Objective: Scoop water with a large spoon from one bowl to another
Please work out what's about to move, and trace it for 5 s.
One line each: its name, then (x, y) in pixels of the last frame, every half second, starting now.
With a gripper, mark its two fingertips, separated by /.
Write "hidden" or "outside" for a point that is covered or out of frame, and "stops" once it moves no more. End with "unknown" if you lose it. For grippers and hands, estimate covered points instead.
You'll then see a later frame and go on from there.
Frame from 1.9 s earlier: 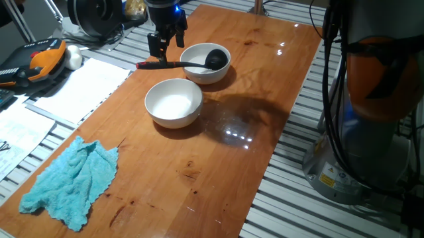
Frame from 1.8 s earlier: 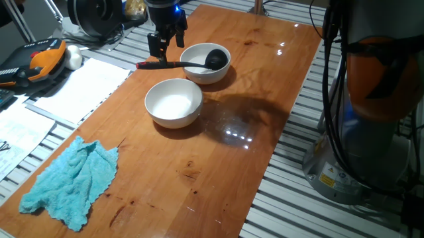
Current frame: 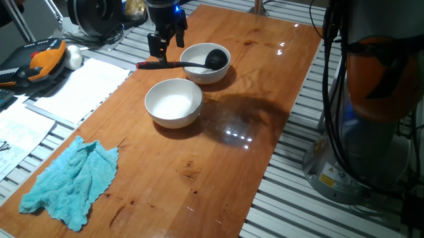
gripper: (164, 63)/(180, 46) (164, 63)/(180, 46) (164, 63)/(180, 46) (165, 62)/(178, 48) (168, 60)/(174, 53) (170, 58)/(171, 58) (170, 58)/(170, 58) stops

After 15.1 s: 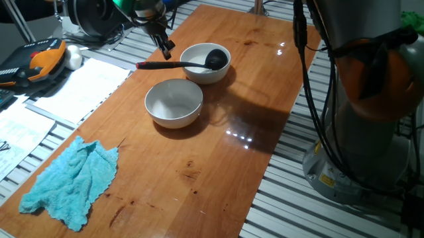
gripper: (167, 56)/(167, 56) (167, 56)/(169, 57) (166, 53)/(170, 58) (166, 54)/(170, 59) (163, 52)/(171, 61) (163, 54)/(170, 62) (161, 55)/(169, 63) (160, 56)/(167, 64) (158, 57)/(166, 65) (156, 59)/(163, 67) (154, 59)/(161, 68)

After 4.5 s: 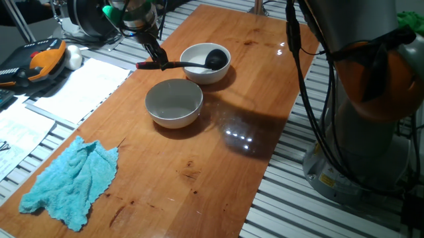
gripper: (156, 59)/(163, 67) (154, 59)/(161, 68) (154, 59)/(158, 64) (152, 58)/(159, 66) (151, 60)/(158, 68) (151, 61)/(158, 69) (153, 64)/(157, 69) (156, 61)/(160, 65) (157, 57)/(161, 61) (158, 49)/(163, 53) (161, 47)/(166, 50)

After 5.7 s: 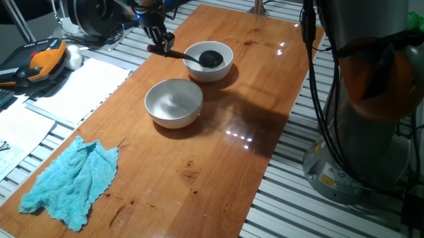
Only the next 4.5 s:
gripper: (161, 49)/(166, 53) (161, 49)/(166, 53) (162, 47)/(168, 51) (163, 46)/(169, 50) (164, 46)/(170, 49) (164, 48)/(170, 52) (166, 46)/(172, 49) (167, 42)/(173, 45) (166, 44)/(172, 47) (167, 47)/(173, 50)

